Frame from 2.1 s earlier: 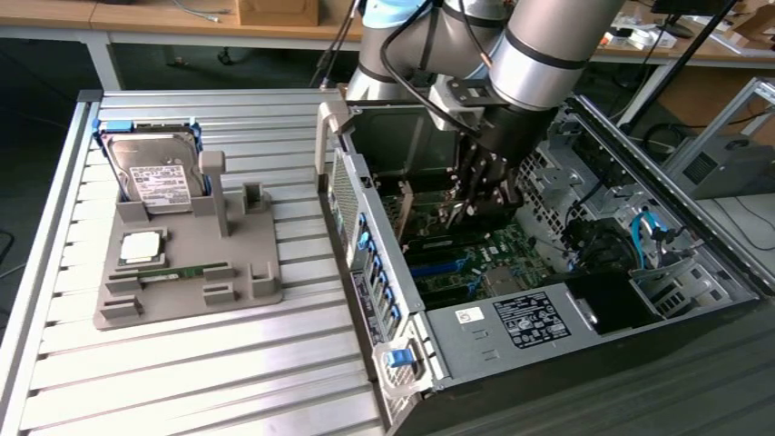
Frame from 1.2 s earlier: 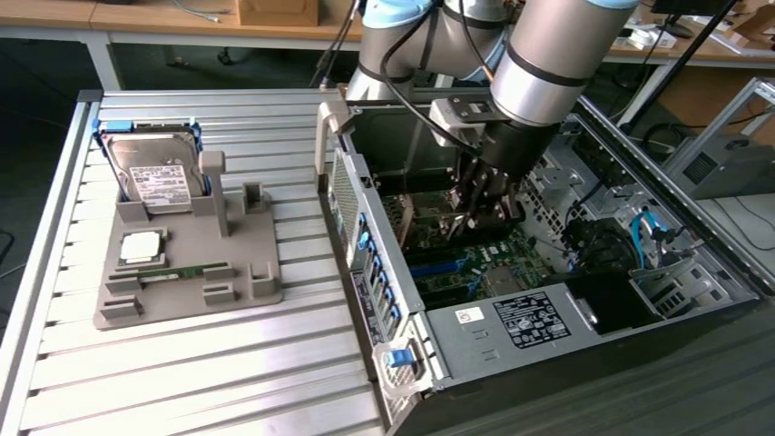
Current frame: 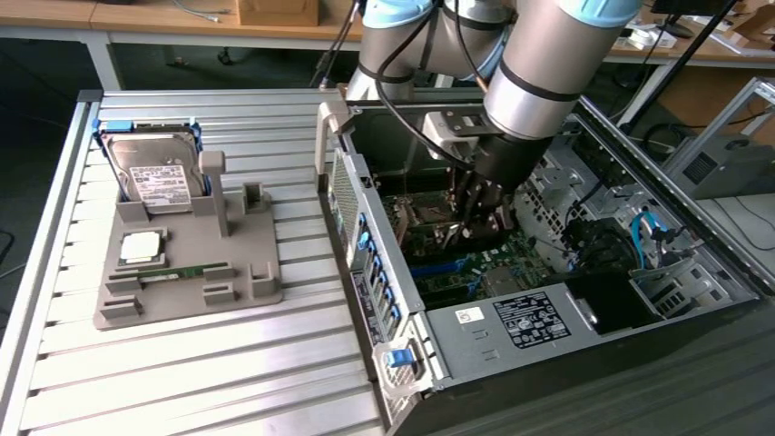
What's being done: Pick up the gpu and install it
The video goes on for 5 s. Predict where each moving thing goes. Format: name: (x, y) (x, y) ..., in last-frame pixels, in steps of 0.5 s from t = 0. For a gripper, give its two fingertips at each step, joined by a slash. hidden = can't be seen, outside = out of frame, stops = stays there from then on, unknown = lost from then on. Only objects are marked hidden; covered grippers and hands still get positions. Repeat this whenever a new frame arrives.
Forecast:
graphics card: (452, 245) (450, 248) (448, 250) (447, 252) (445, 253) (443, 254) (442, 255) (440, 257) stops
gripper: (454, 229)/(459, 240) (452, 232)/(456, 242) (450, 235)/(455, 245) (449, 236)/(453, 247) (447, 237)/(452, 248) (444, 239)/(449, 250) (443, 240)/(447, 251) (440, 241)/(445, 252) stops

